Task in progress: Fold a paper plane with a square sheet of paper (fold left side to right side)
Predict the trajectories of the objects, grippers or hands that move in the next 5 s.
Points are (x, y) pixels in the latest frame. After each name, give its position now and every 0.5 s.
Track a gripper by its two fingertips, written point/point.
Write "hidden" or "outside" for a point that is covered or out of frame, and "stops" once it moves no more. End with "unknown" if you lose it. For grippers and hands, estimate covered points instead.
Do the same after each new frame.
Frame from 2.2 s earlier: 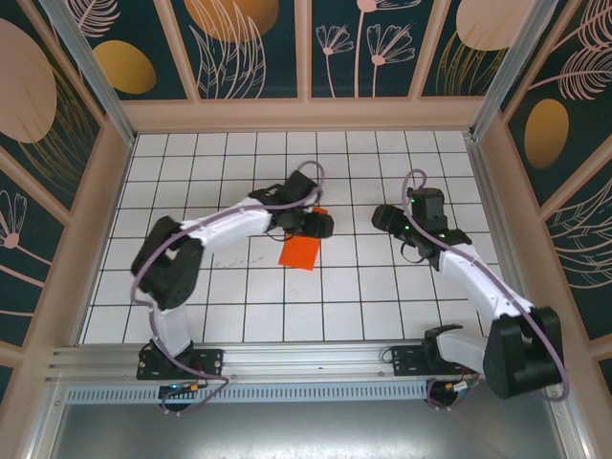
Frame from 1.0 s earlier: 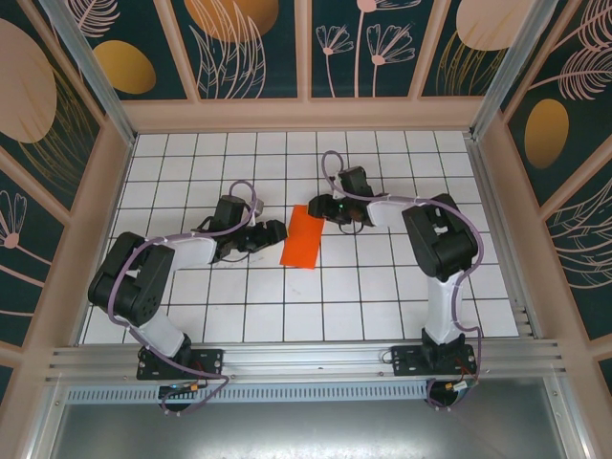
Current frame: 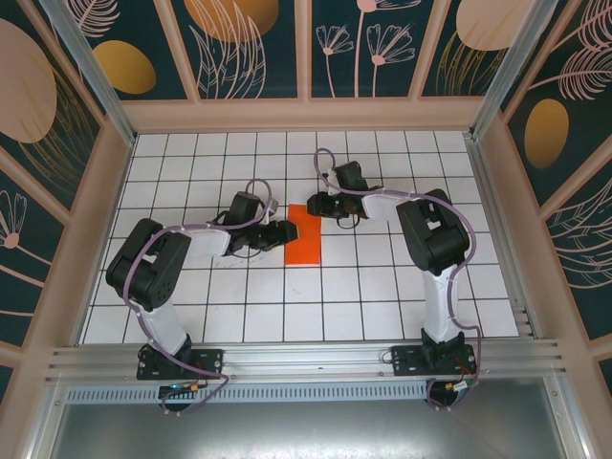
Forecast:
robot's left gripper: (286, 240)/(298, 235) (285, 239)/(297, 235) (283, 240)/(297, 235) (287, 242)/(300, 237) (283, 242)/(298, 237) (286, 245)/(300, 241) (287, 245)/(298, 241) (286, 246)/(297, 242) (290, 246)/(292, 246) stops
robot's right gripper: (309, 209)/(319, 210) (308, 205)/(319, 206) (306, 226)/(315, 227) (310, 227)/(316, 227) (310, 227)/(316, 227) (310, 227)/(316, 227) (310, 227)/(316, 227) (310, 227)/(316, 227) (310, 224)/(321, 223) (303, 259)/(324, 242) (298, 270)/(312, 254)

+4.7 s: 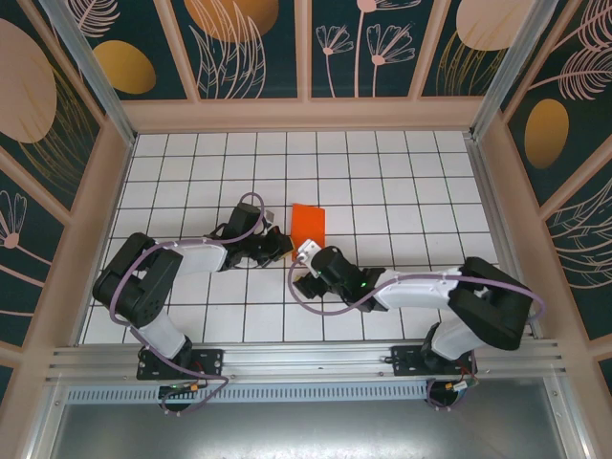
robot's left gripper: (293, 248)/(294, 248) (293, 249)/(294, 248) (284, 248)/(294, 241) (286, 208)/(293, 205) (306, 220)/(310, 219) (306, 223)/(310, 222) (306, 223)/(309, 222) (306, 223)/(309, 222) (306, 223)/(309, 222) (306, 223)/(309, 222) (303, 218)/(311, 217)
robot's right gripper: (300, 276)/(318, 256) (296, 264)/(306, 251) (299, 258)/(300, 258) (305, 261)/(305, 261) (307, 259)/(307, 259) (316, 253)/(316, 253) (319, 247)/(320, 247) stops

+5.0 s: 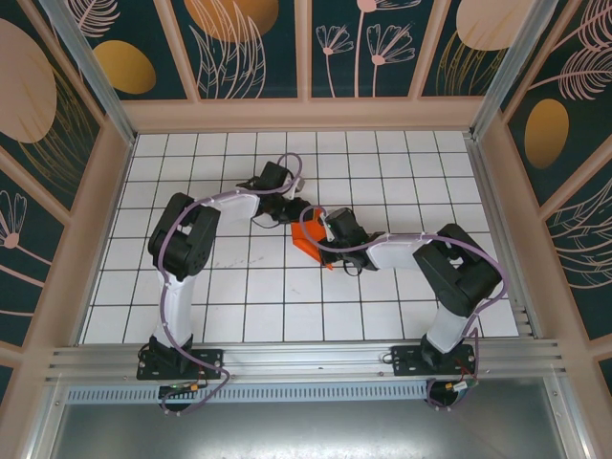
robot's left gripper: (303, 218)/(311, 217) (292, 217)/(297, 216) (305, 242)/(308, 241) (302, 246)/(306, 245) stops
robot's right gripper: (322, 248)/(323, 248) (321, 247)/(321, 247) (321, 247)/(321, 247) (320, 247)/(321, 247) (320, 246)/(321, 246) (319, 236)/(328, 233) (314, 255)/(316, 255) (314, 257)/(316, 257) (317, 258)/(319, 258) (320, 260)/(322, 261) (321, 263)/(322, 263)

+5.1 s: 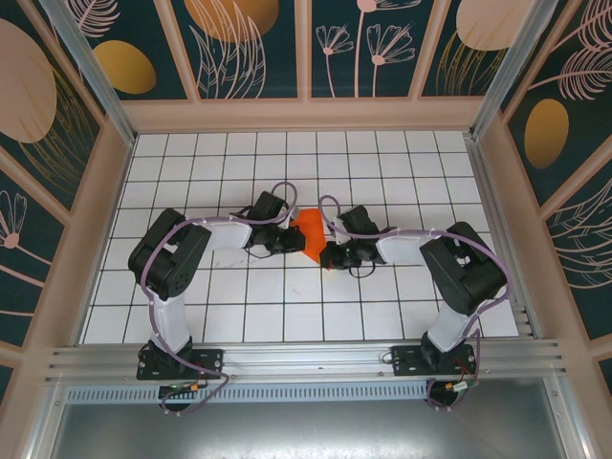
robot's left gripper: (301, 247)/(304, 247) (302, 247)/(304, 247) (302, 247)/(304, 247) (302, 247)/(306, 246) (307, 246)/(310, 246) (316, 255)/(318, 255) (315, 257)/(317, 257) (314, 256)/(315, 256) (298, 244)/(299, 244) (286, 236)/(289, 236) (271, 224)/(284, 221)
robot's right gripper: (321, 264)/(322, 264) (327, 269)/(328, 269) (324, 259)/(324, 259) (325, 263)/(326, 263) (326, 263)/(326, 263) (325, 264)/(326, 264) (325, 264)/(326, 264) (326, 264)/(326, 264) (326, 264)/(326, 264) (326, 264)/(326, 264) (326, 246)/(336, 246)

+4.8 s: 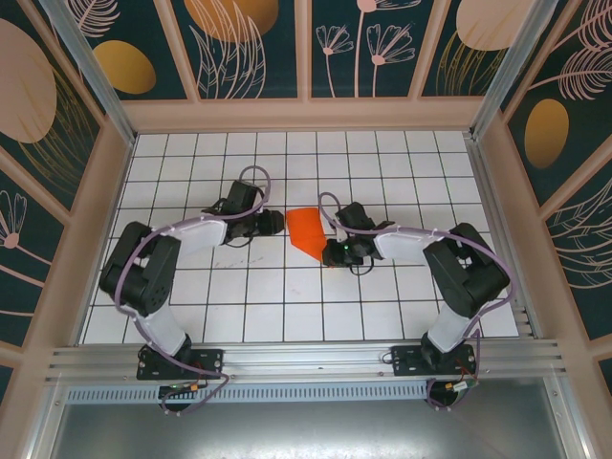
orange paper sheet: (308, 233) (307, 233) (307, 233) (310, 240) (317, 243) (321, 243) stops
robot's left gripper: (270, 225)/(281, 224) (275, 242)/(288, 236) (284, 245)/(296, 239) (285, 246)/(297, 239) (290, 248)/(303, 241) (295, 247)/(308, 239) (302, 245)/(314, 238) (307, 245)/(315, 239) (308, 244)/(316, 239) (312, 239)/(319, 234) (313, 238)/(319, 234)
robot's right gripper: (325, 261)/(329, 261) (324, 235)/(339, 234) (325, 239)/(325, 239) (325, 250)/(326, 250) (334, 248)/(334, 249) (337, 247)/(337, 247) (338, 248)/(339, 248) (340, 250)/(342, 251) (345, 238)/(359, 240) (326, 259)/(341, 256) (324, 262)/(339, 258)

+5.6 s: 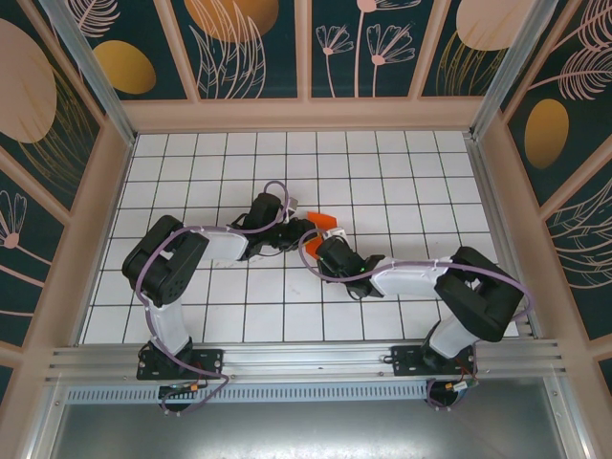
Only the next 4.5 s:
robot's left gripper: (313, 237)/(319, 234) (313, 238)/(319, 233) (310, 236)/(320, 229) (293, 221)/(304, 214) (291, 228)/(300, 222) (307, 240)/(316, 235) (315, 242)/(323, 237) stops

